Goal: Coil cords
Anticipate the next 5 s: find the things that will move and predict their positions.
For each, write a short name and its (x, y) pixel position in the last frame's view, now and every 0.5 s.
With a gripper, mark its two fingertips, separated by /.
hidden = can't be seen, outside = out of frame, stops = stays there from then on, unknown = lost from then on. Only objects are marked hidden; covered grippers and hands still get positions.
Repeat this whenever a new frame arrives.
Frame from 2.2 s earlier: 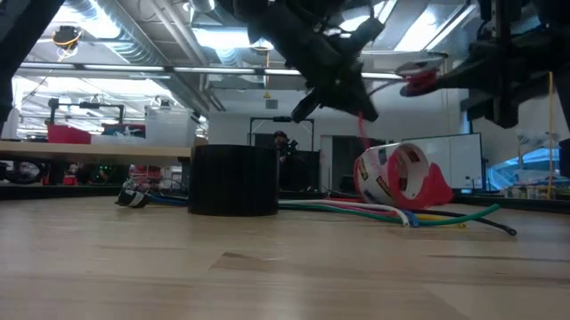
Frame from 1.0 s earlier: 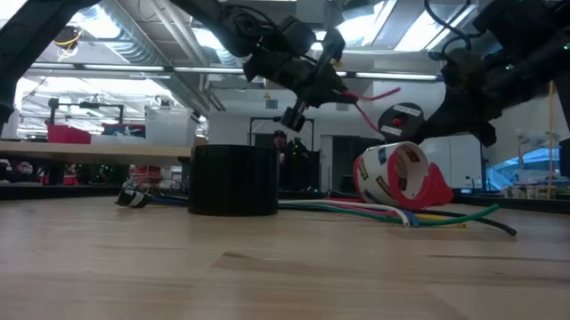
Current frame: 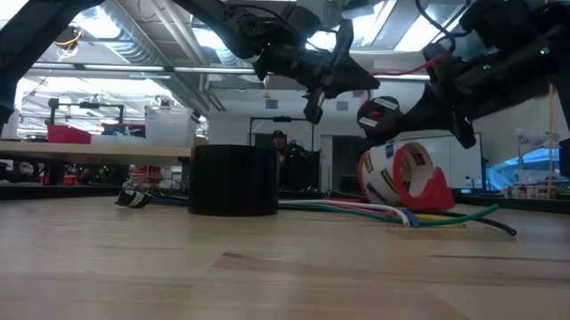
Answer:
black spool of red wire: (380, 118) (364, 115) (360, 111) (358, 108) (357, 105) (356, 104) (360, 112) (358, 112) (360, 101) (382, 92) (399, 84)
red wire: (383, 74) (387, 69) (377, 69) (363, 71) (351, 72) (346, 74) (338, 77) (331, 82) (336, 74) (334, 78) (414, 82)
robot's left gripper: (380, 85)/(380, 85) (383, 80)/(383, 80) (386, 71)/(386, 71) (390, 73)/(392, 65) (386, 85)/(389, 76) (386, 82)/(386, 81) (378, 75)/(378, 75) (368, 94)/(368, 94) (364, 89)/(368, 75) (357, 97)/(358, 92) (363, 113)/(367, 100)
robot's right gripper: (396, 130)/(397, 130) (377, 122)/(377, 122) (374, 119)/(375, 119) (372, 115)/(373, 115) (372, 114)/(372, 114) (372, 114)/(372, 115) (377, 124)/(378, 124) (375, 120)/(375, 120) (375, 109)/(375, 109) (395, 99)/(395, 99) (412, 93)/(412, 93)

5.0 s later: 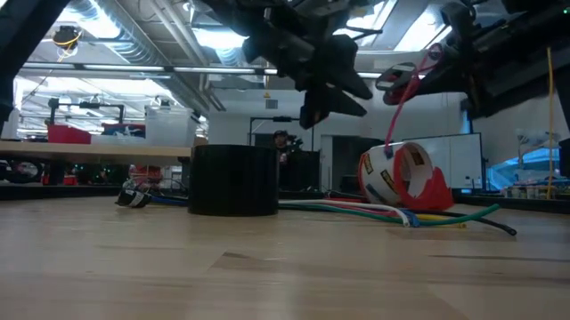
black spool of red wire: (399, 84) (400, 84) (401, 84) (397, 77) (392, 69) (387, 65) (388, 63) (399, 59) (407, 81) (400, 93) (394, 106)
red wire: (414, 82) (415, 82) (415, 82) (412, 77) (407, 73) (401, 71) (390, 84) (372, 103) (351, 121) (344, 124) (338, 127)
robot's left gripper: (363, 113)/(367, 100) (400, 82)/(405, 67) (414, 61)/(421, 50) (417, 51)/(424, 40) (421, 41)/(428, 28) (422, 45)/(428, 34) (417, 62)/(418, 62) (395, 95)/(395, 95) (370, 118)/(370, 118) (360, 122)/(360, 121) (353, 122)/(353, 122)
robot's right gripper: (412, 93)/(412, 93) (416, 93)/(416, 93) (416, 92)/(416, 93) (413, 86)/(413, 87) (404, 79)/(404, 80) (397, 74)/(397, 74) (398, 74)/(398, 74) (411, 66)/(411, 66) (427, 92)/(427, 92) (422, 116)/(422, 116) (409, 127)/(409, 127)

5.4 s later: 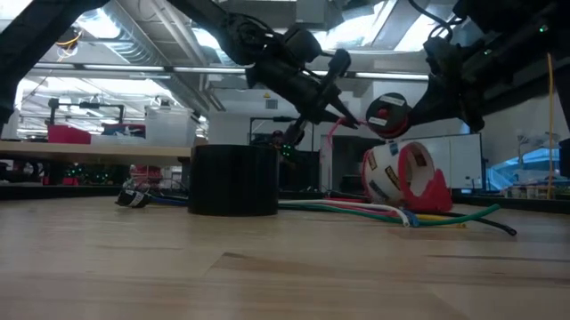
black spool of red wire: (388, 116) (385, 116) (382, 116) (379, 117) (379, 117) (380, 117) (382, 115) (376, 100) (373, 92) (373, 92) (374, 98)
red wire: (333, 130) (341, 116) (350, 101) (354, 88) (346, 78) (345, 74) (341, 83) (343, 76) (346, 73) (347, 76) (337, 92)
robot's left gripper: (357, 127)/(358, 126) (369, 108)/(369, 108) (376, 101)/(376, 100) (385, 88)/(387, 84) (390, 84)/(392, 79) (396, 76)/(397, 72) (392, 88)/(393, 86) (399, 82)/(400, 80) (408, 54)/(409, 49) (396, 84)/(401, 70) (366, 121)/(373, 109)
robot's right gripper: (406, 123)/(406, 123) (405, 132)/(405, 132) (400, 134)/(400, 134) (396, 129)/(396, 129) (396, 129)/(396, 129) (396, 129)/(396, 129) (398, 127)/(398, 127) (385, 103)/(385, 103) (385, 103)/(385, 103) (385, 104)/(385, 104) (387, 108)/(388, 108)

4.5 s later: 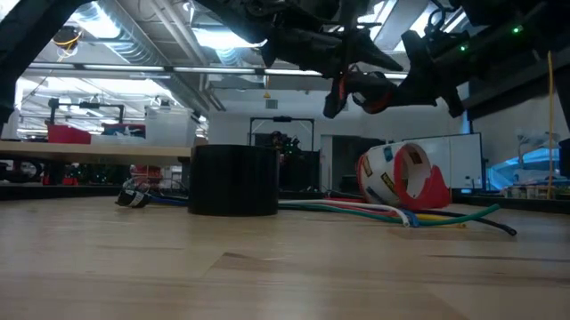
black spool of red wire: (373, 92) (374, 98) (379, 90) (395, 92) (395, 84) (399, 81) (405, 73) (408, 67) (407, 65) (406, 61) (405, 58)
red wire: (347, 76) (337, 92) (324, 117) (424, 112) (419, 107) (419, 104) (422, 101) (422, 100) (420, 99) (418, 97) (416, 95)
robot's left gripper: (396, 84)/(401, 70) (366, 121)/(373, 109) (322, 154)/(327, 150) (330, 139)/(333, 137) (394, 105)/(397, 102) (406, 113)/(410, 110) (401, 121)/(409, 112) (419, 91)/(430, 82) (419, 86)/(430, 77) (415, 98)/(422, 93) (419, 92)/(423, 89)
robot's right gripper: (385, 104)/(385, 104) (387, 108)/(388, 108) (392, 101)/(392, 101) (408, 103)/(408, 103) (406, 96)/(406, 96) (406, 92)/(406, 92) (410, 81)/(410, 81) (411, 79)/(411, 80) (406, 68)/(406, 68) stops

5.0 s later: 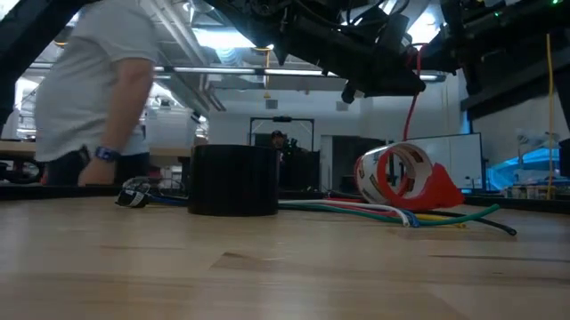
black spool of red wire: (405, 58) (406, 72) (407, 87) (405, 105) (398, 127) (386, 116) (374, 99) (374, 95) (374, 94) (373, 89) (374, 87)
red wire: (416, 95) (397, 106) (379, 117) (369, 120) (372, 110) (383, 94) (395, 84) (395, 92) (393, 78) (402, 67) (403, 65)
robot's left gripper: (419, 92)/(423, 89) (411, 101)/(411, 101) (382, 128)/(382, 128) (366, 119)/(366, 119) (368, 110)/(368, 110) (384, 88)/(384, 87) (397, 71)/(397, 71) (398, 75)/(398, 73) (396, 85)/(397, 79) (401, 83)/(401, 82) (393, 95)/(394, 92)
robot's right gripper: (405, 66)/(405, 66) (409, 65)/(409, 65) (420, 83)/(420, 84) (422, 114)/(422, 114) (418, 141)/(418, 141) (397, 126)/(397, 126) (386, 111)/(386, 111) (383, 106)/(384, 107) (383, 105)/(384, 106) (381, 99)/(381, 100) (383, 98)/(383, 98)

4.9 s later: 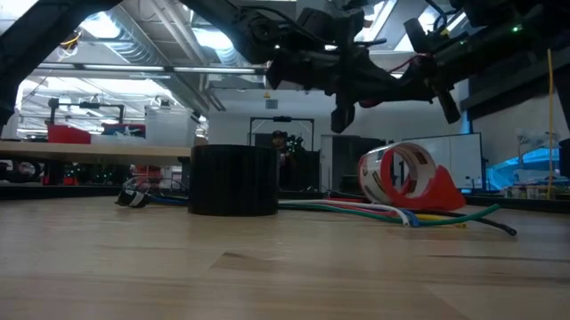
black spool of red wire: (373, 88) (379, 83) (385, 78) (385, 78) (384, 76) (383, 67) (383, 66) (382, 65) (382, 63) (380, 59) (379, 56)
red wire: (402, 66) (407, 62) (411, 59) (413, 58) (413, 55) (411, 46) (410, 46) (410, 45) (410, 45) (408, 41) (407, 38)
robot's left gripper: (398, 93)/(399, 89) (400, 69)/(400, 69) (416, 61)/(416, 56) (421, 66)/(426, 53) (430, 47)/(437, 34) (430, 41)/(438, 28) (431, 37)/(439, 23) (431, 33)/(439, 18) (435, 38)/(443, 23) stops
robot's right gripper: (381, 99)/(382, 99) (395, 94)/(395, 94) (396, 90)/(397, 90) (396, 89)/(396, 89) (396, 89)/(396, 89) (392, 75)/(392, 76) (392, 75)/(392, 76) (392, 75)/(392, 75) (392, 74)/(392, 75) (391, 69)/(391, 69) (390, 67)/(390, 68)

